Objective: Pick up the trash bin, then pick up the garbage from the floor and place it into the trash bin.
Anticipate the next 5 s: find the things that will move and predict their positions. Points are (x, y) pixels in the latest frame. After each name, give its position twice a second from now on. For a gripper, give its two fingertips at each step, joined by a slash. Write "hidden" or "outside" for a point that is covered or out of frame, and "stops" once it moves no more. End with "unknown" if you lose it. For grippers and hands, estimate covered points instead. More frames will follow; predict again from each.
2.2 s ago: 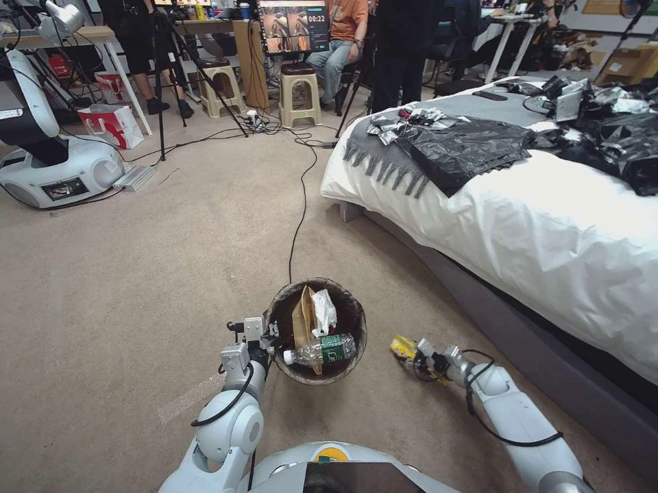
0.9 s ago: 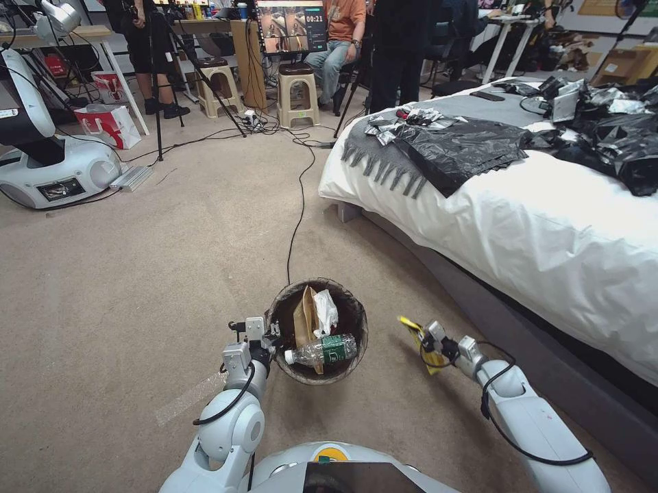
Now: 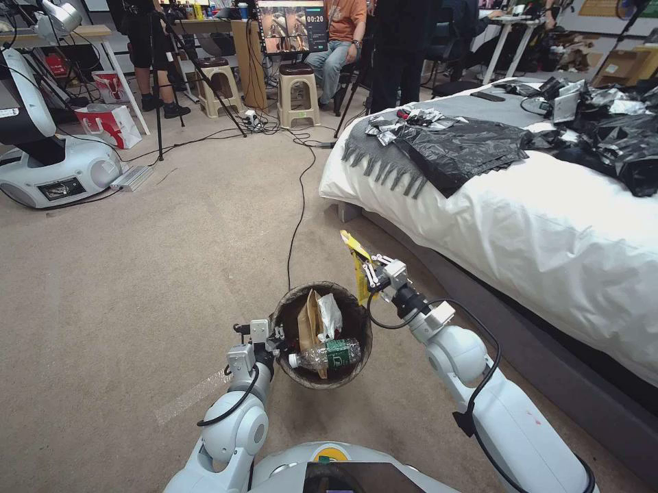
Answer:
round trash bin with dark liner: (322, 335) (325, 339) (329, 343) (332, 347) (332, 346) (332, 346) (329, 345) (328, 344) (325, 340) stops
yellow snack wrapper: (360, 267) (350, 283) (339, 299) (329, 315) (328, 316) (328, 316) (328, 316) (331, 317) (331, 312) stops
clear plastic bottle with green label: (326, 354) (329, 359) (332, 363) (335, 368) (335, 367) (335, 367) (333, 366) (332, 365) (330, 360) stops
brown paper bag: (311, 332) (316, 338) (320, 344) (324, 350) (324, 349) (324, 349) (322, 348) (320, 346) (316, 339) stops
crumpled white wrapper: (329, 316) (332, 322) (334, 327) (337, 333) (337, 333) (337, 333) (334, 333) (333, 333) (330, 328) stops
robot's left gripper: (282, 315)/(282, 315) (290, 323)/(290, 323) (293, 331)/(294, 331) (293, 331)/(293, 331) (294, 329)/(294, 329) (293, 329)/(293, 329) (291, 329)/(291, 329) (291, 330)/(291, 330) (286, 324)/(286, 324) stops
robot's right gripper: (365, 256)/(365, 256) (331, 247)/(331, 247) (322, 270)/(322, 270) (320, 284)/(320, 284) (320, 296)/(316, 301) (328, 290)/(309, 312) (336, 287)/(310, 319) (347, 275)/(317, 308) (416, 239)/(372, 248) (437, 274)/(395, 275) (434, 274)/(392, 275)

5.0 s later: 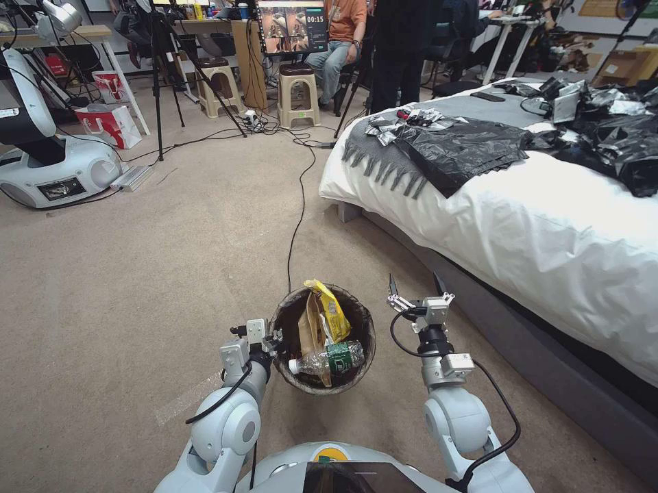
clear plastic bottle with green label: (328, 358) (328, 358) (327, 357) (326, 356) (328, 355) (327, 355) (330, 355) (331, 355) (325, 351) (322, 346) (321, 342)
brown paper bag: (314, 337) (314, 337) (313, 336) (312, 334) (313, 334) (313, 334) (315, 334) (315, 334) (310, 332) (310, 327) (309, 324)
robot's right gripper: (434, 274)/(392, 275) (434, 273)/(392, 275) (430, 274)/(389, 276) (428, 273)/(387, 275) (427, 272)/(387, 275) (427, 272)/(387, 275) (425, 273)/(384, 276) (423, 275)/(382, 279) stops

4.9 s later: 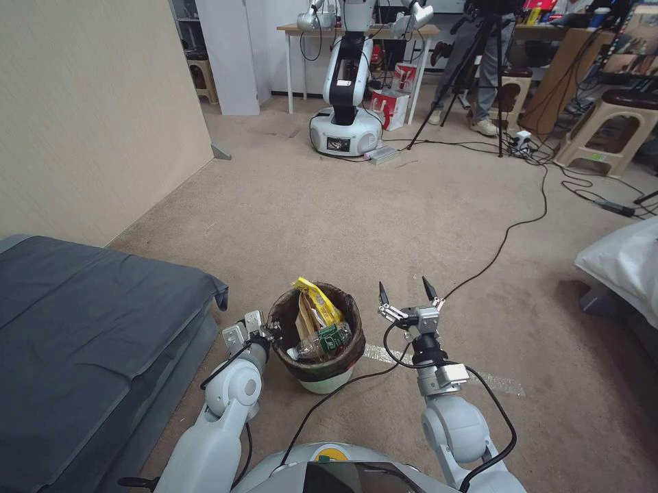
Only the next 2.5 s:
yellow snack wrapper: (321, 303) (322, 304) (330, 306) (335, 307) stops
clear plastic bottle with green label: (321, 342) (322, 344) (333, 349) (326, 350) stops
brown paper bag: (309, 324) (310, 324) (319, 327) (325, 330) stops
robot's left gripper: (281, 327)/(285, 325) (272, 329)/(294, 322) (266, 324)/(298, 315) (259, 308)/(292, 301) (256, 292)/(290, 287) (252, 277)/(290, 280)
robot's right gripper: (421, 278)/(381, 283) (418, 278)/(378, 283) (416, 278)/(376, 283) (415, 278)/(375, 284) (422, 276)/(380, 282) (451, 280)/(407, 279)

